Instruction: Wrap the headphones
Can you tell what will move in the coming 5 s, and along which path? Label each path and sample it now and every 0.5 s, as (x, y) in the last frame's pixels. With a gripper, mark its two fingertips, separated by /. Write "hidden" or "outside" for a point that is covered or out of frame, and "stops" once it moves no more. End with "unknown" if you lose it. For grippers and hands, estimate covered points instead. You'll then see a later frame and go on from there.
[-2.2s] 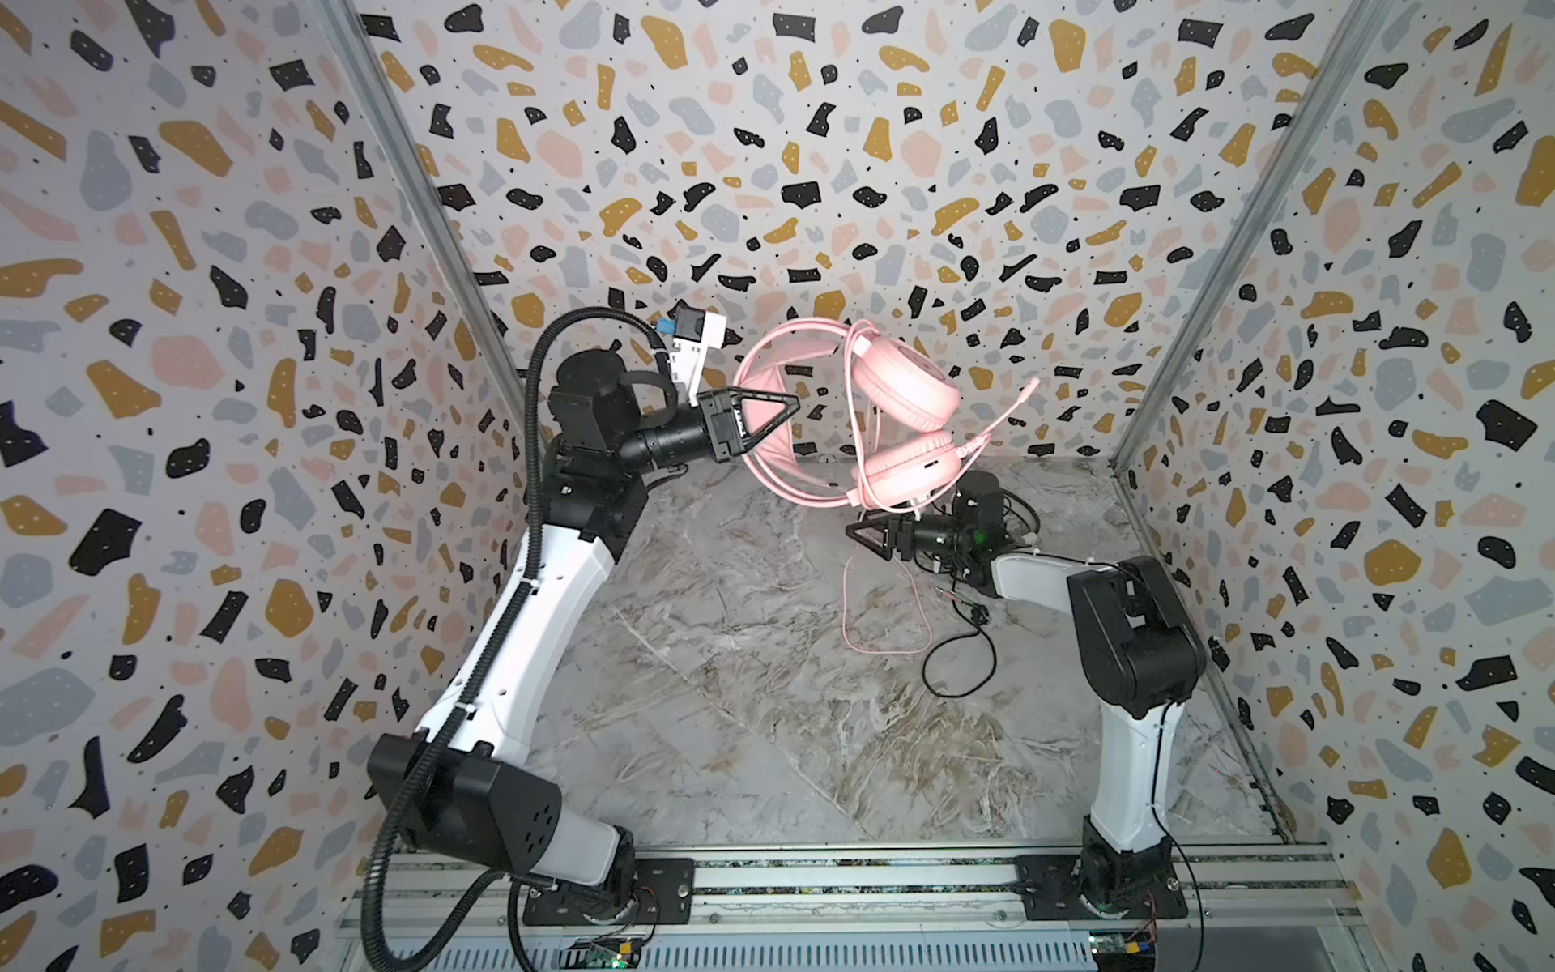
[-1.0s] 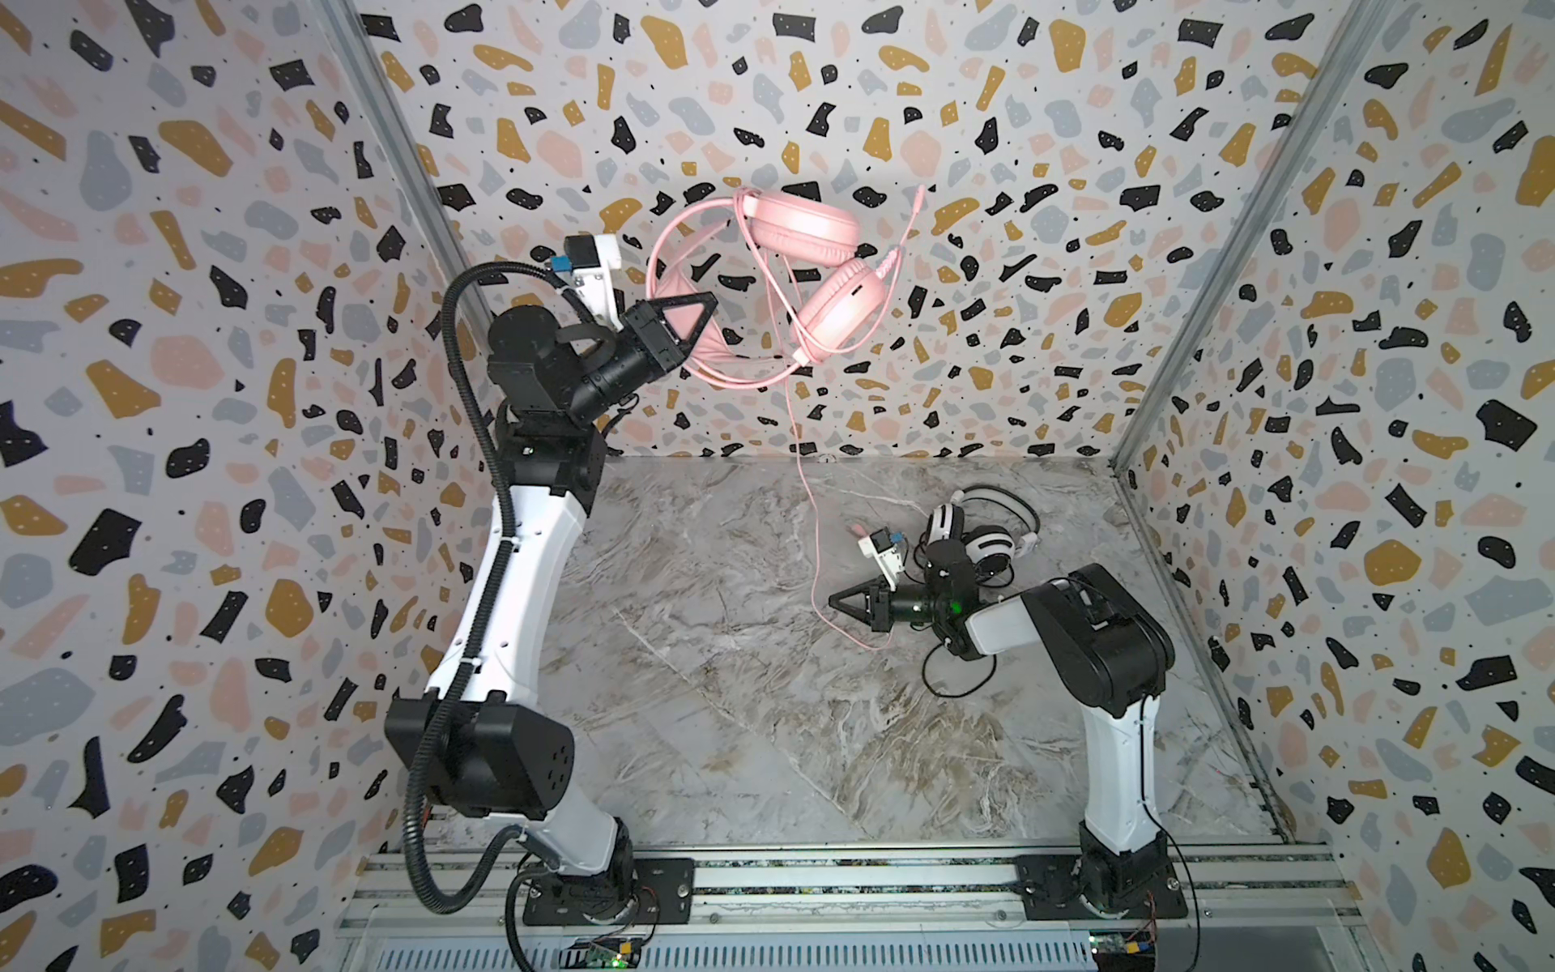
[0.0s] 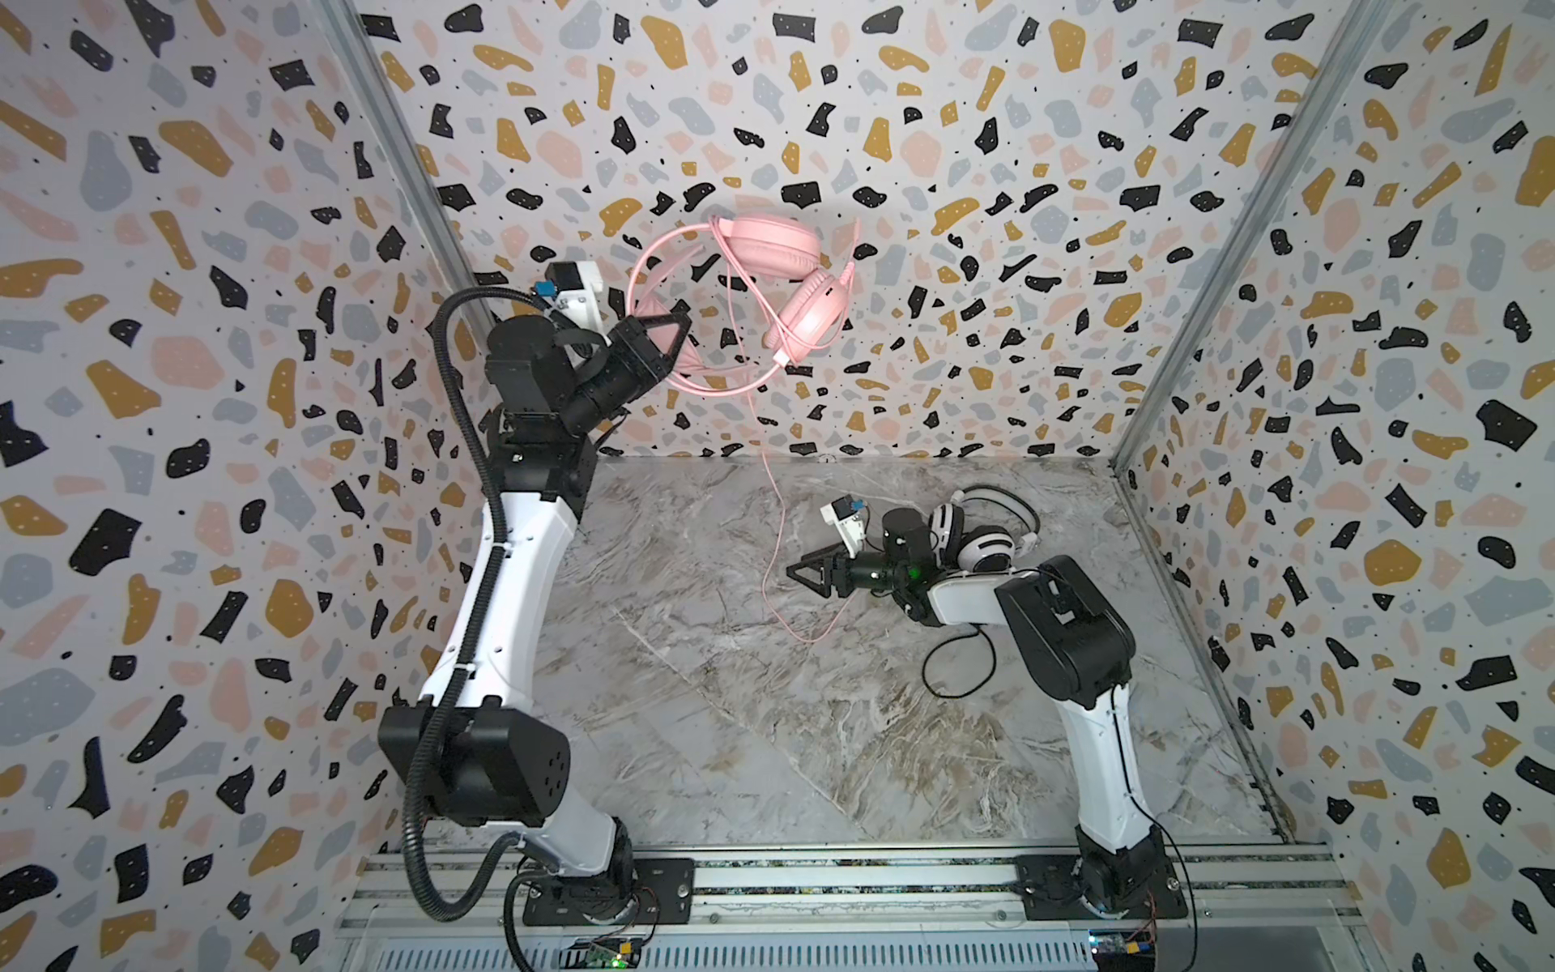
pink headphones: (741, 304) (743, 302) (742, 312) (729, 321) (725, 315) (722, 311) (706, 316) (692, 349) (715, 413) (737, 477) (770, 525)
robot's left gripper: (689, 321)/(691, 320) (689, 319)/(691, 317) (688, 324)/(690, 322) (678, 339)/(680, 337) (673, 331)/(675, 330) (671, 326)/(673, 325) (663, 333)/(665, 332) (628, 345)/(631, 343) (603, 392)/(605, 391) (665, 476)/(668, 475) (731, 519)/(734, 520)
robot's right gripper: (789, 572)/(802, 562) (749, 568)/(765, 562) (766, 602)/(766, 602) (800, 636)/(803, 633) (756, 569)/(773, 564) (733, 572)/(750, 571) (762, 626)/(763, 626) (831, 655)/(831, 655) (877, 587)/(878, 586) (908, 454)/(910, 453) (903, 369)/(905, 368)

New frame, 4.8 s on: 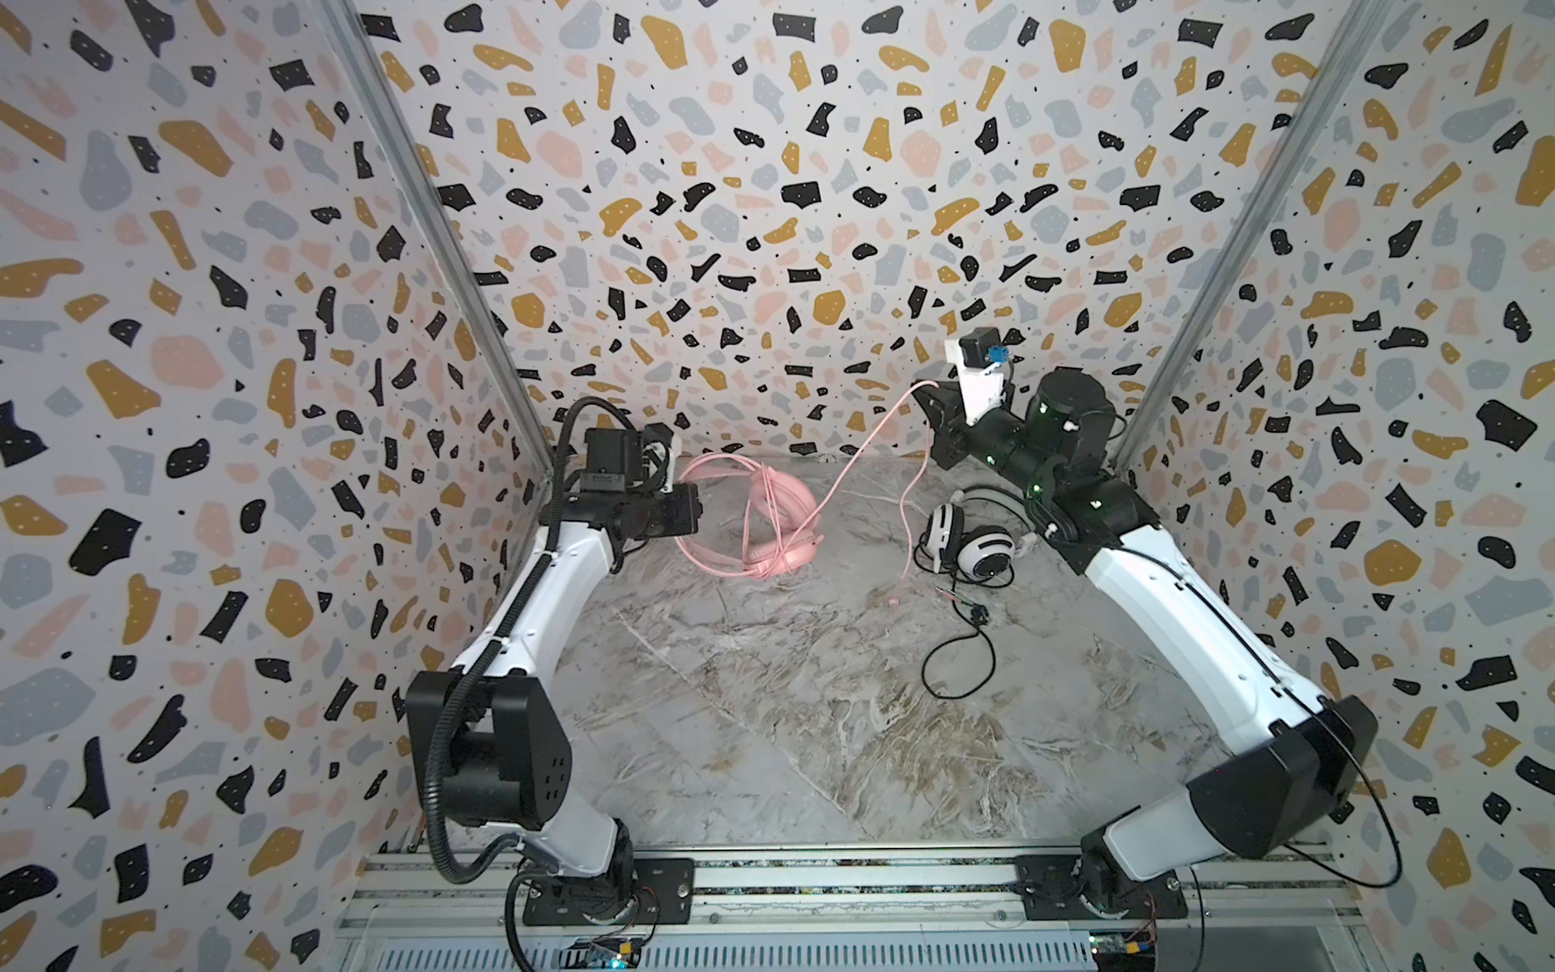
pink headphones: (751, 515) (798, 539) (840, 549) (852, 504) (835, 474) (817, 443) (785, 425) (752, 429) (739, 466) (740, 497) (754, 505)
robot's left gripper: (699, 508)/(701, 508) (779, 543)/(781, 544) (801, 526)/(802, 526) (815, 486)/(816, 487) (815, 466)/(816, 466) (778, 433)/(779, 433) (733, 408)/(734, 407) (709, 418)/(710, 417) (686, 460)/(688, 459) (717, 497)/(719, 497) (743, 519)/(745, 520)
robot's right gripper: (915, 388)/(916, 388) (903, 370)/(904, 370) (903, 447)/(904, 447) (872, 502)/(873, 501) (855, 531)/(859, 528) (859, 553)/(862, 551) (844, 580)/(845, 580) (778, 632)/(778, 631) (803, 598)/(803, 597) (862, 503)/(866, 499) (878, 489)/(885, 484)

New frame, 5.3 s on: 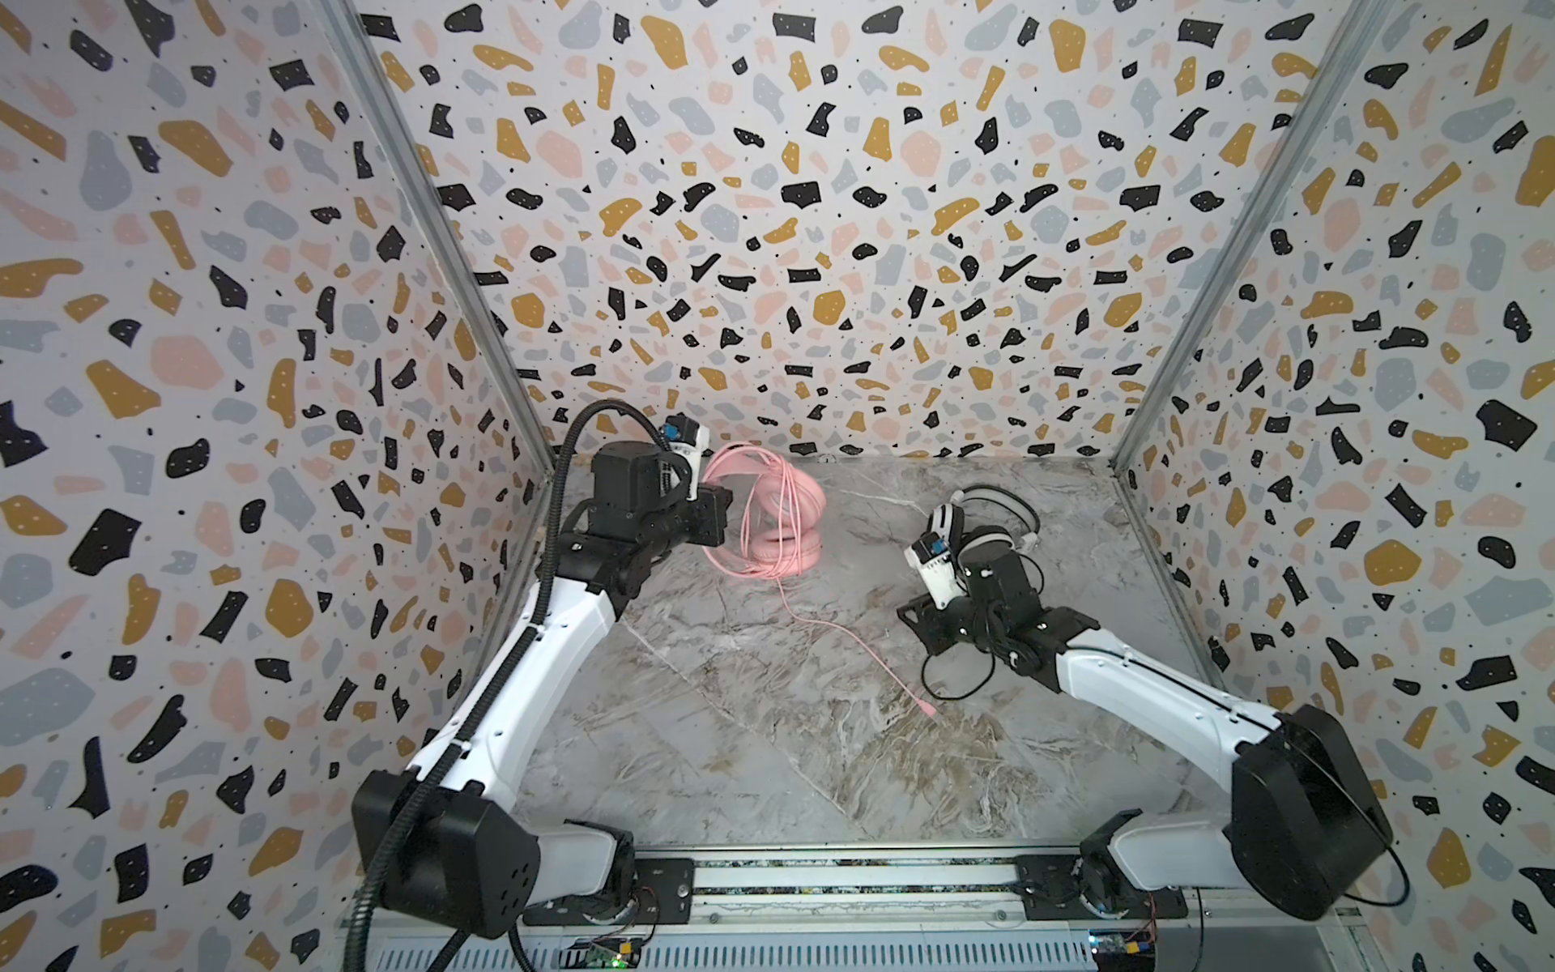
pink headphones: (763, 510) (763, 510) (763, 510) (758, 506) (733, 481) (749, 489) (777, 508) (811, 533) (848, 561) (862, 539) (863, 505)
robot's left gripper: (731, 497)/(732, 497) (732, 497)/(734, 497) (732, 497)/(734, 497) (732, 497)/(734, 497) (700, 472)/(702, 472) (700, 482)/(702, 481) (721, 485)/(723, 485) (781, 512)/(783, 513) (822, 540)/(823, 541) (833, 521)/(834, 522) (837, 488)/(837, 489)
robot's right gripper: (895, 607)/(906, 600) (911, 702)/(934, 692) (918, 721)/(942, 709) (916, 715)/(921, 712) (910, 685)/(916, 681) (941, 618)/(949, 613) (918, 519)/(927, 514) (890, 419)/(899, 413) (938, 388)/(945, 385) (927, 459)/(933, 457) (914, 495)/(917, 493)

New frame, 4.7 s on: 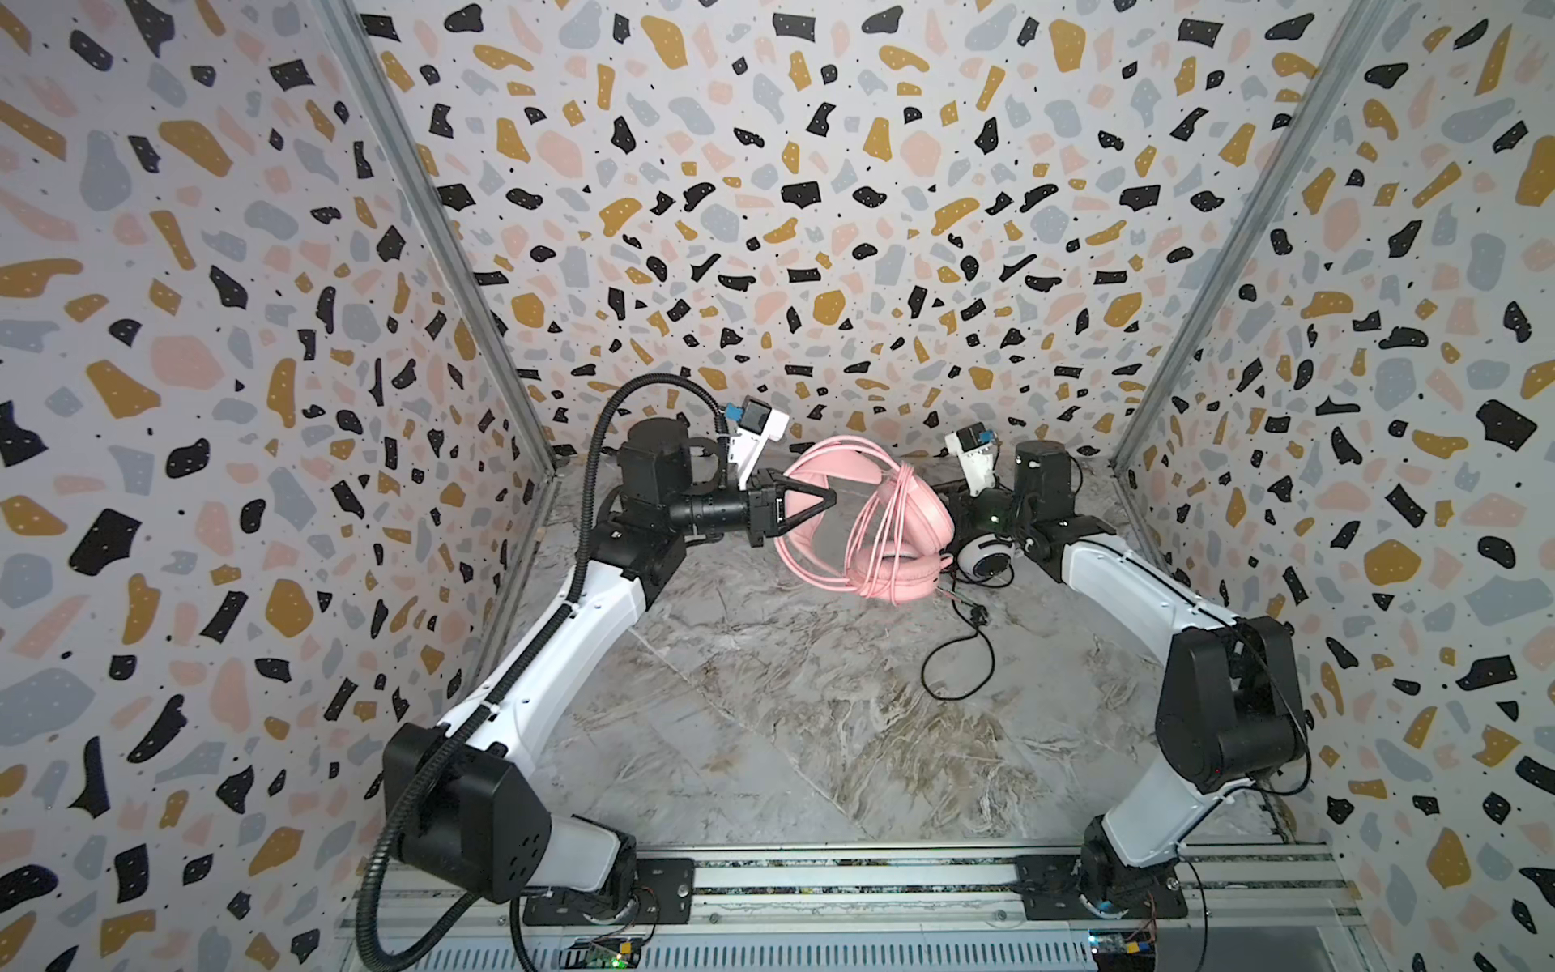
pink headphones: (865, 518) (861, 494) (856, 470) (846, 453) (825, 457) (819, 472) (804, 506) (800, 577) (805, 563) (810, 549) (822, 537)
robot's left gripper: (835, 500)/(836, 501) (838, 478)/(839, 479) (832, 444)/(833, 444) (796, 436)/(798, 436) (777, 445)/(778, 445) (765, 458)/(768, 458) (757, 497)/(760, 497) (763, 567)/(765, 567) (771, 563)/(773, 563) (773, 532)/(775, 533) (788, 524)/(789, 525)
robot's right gripper: (920, 494)/(924, 492) (903, 495)/(905, 493) (902, 519)/(901, 518) (874, 525)/(873, 525) (846, 546)/(847, 546) (861, 545)/(865, 543) (850, 551)/(855, 548) (828, 546)/(829, 546) (878, 530)/(883, 528) (889, 513)/(902, 509) (912, 508)/(931, 504)

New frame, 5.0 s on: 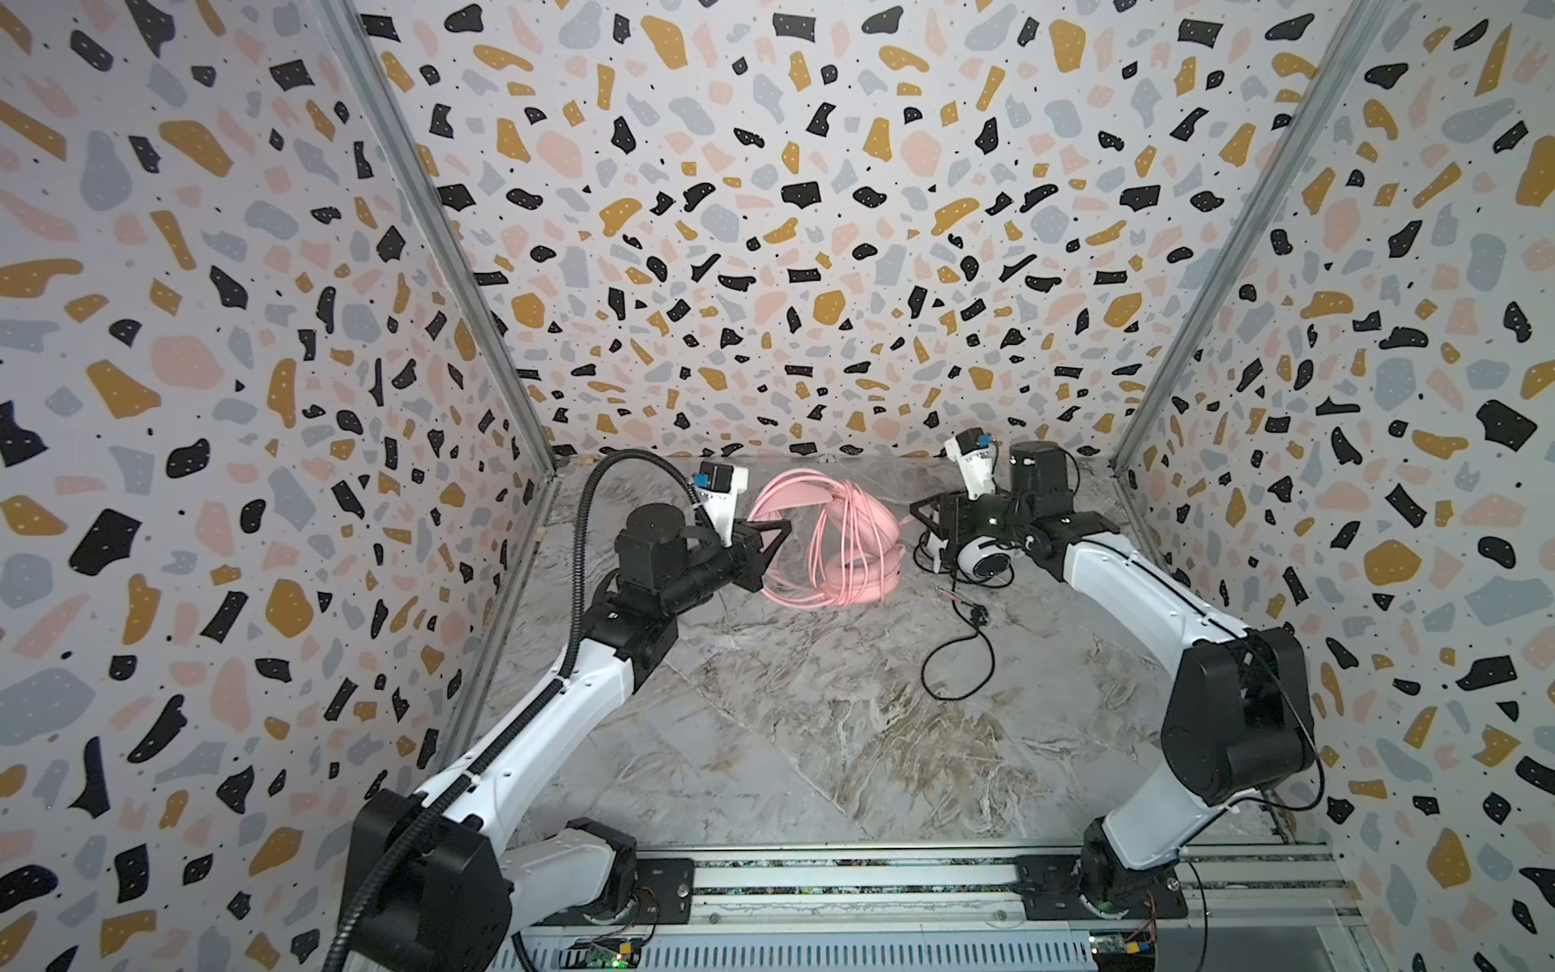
pink headphones: (824, 539) (792, 503) (748, 536) (736, 556) (784, 550) (829, 547) (840, 562) (840, 573) stops
robot's left gripper: (787, 526)/(789, 527) (754, 495)/(756, 496) (710, 526)/(713, 526) (693, 562)/(696, 562) (768, 549)/(771, 549) (823, 591)/(834, 600) (803, 607)/(829, 636) (790, 590)/(835, 626) (751, 606)/(806, 636) (706, 585)/(768, 595) (706, 604)/(767, 614)
robot's right gripper: (908, 508)/(926, 503) (922, 521)/(940, 519) (902, 549)/(920, 545) (888, 561)/(905, 556) (893, 565)/(912, 560) (936, 556)/(956, 554) (947, 557)/(967, 557) (941, 559)/(960, 560) (919, 548)/(938, 548) (851, 537)/(872, 532) (847, 537)/(849, 536)

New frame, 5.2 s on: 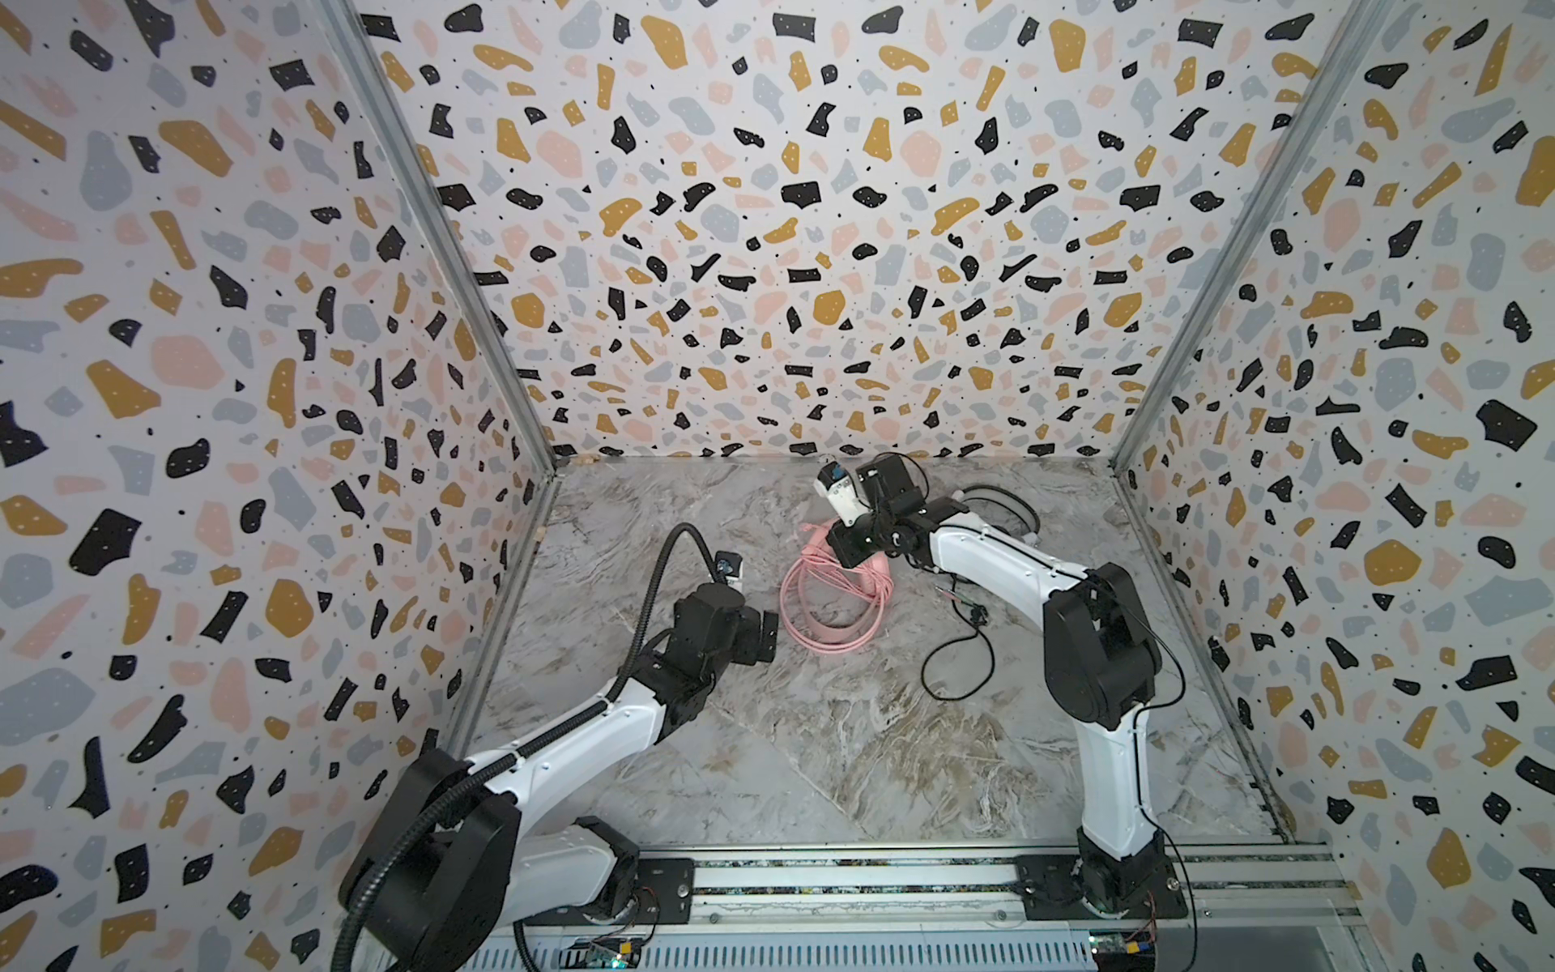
pink headphones: (836, 583) (825, 585) (819, 586) (812, 579) (772, 541) (731, 498) stops
black and white headphones: (982, 537) (982, 537) (982, 537) (982, 537) (982, 537) (981, 537) (980, 538) (978, 539) (974, 541) (961, 551) (950, 559)
robot's left gripper: (709, 605)/(770, 615) (709, 609)/(770, 619) (710, 617)/(770, 627) (706, 610)/(767, 616) (692, 611)/(754, 614) (688, 609)/(751, 611) (699, 610)/(760, 613) (698, 611)/(760, 613) (699, 631)/(759, 632) (707, 609)/(767, 610) (728, 574)/(788, 580)
robot's right gripper: (829, 540)/(830, 539) (811, 551)/(828, 538) (842, 558)/(862, 546) (857, 612)/(876, 605) (783, 555)/(801, 551) (790, 537)/(809, 533) (988, 484)/(1017, 492) (1015, 524)/(1045, 536) (1020, 533)/(1026, 535) (1008, 518)/(1009, 518) (977, 508)/(978, 507)

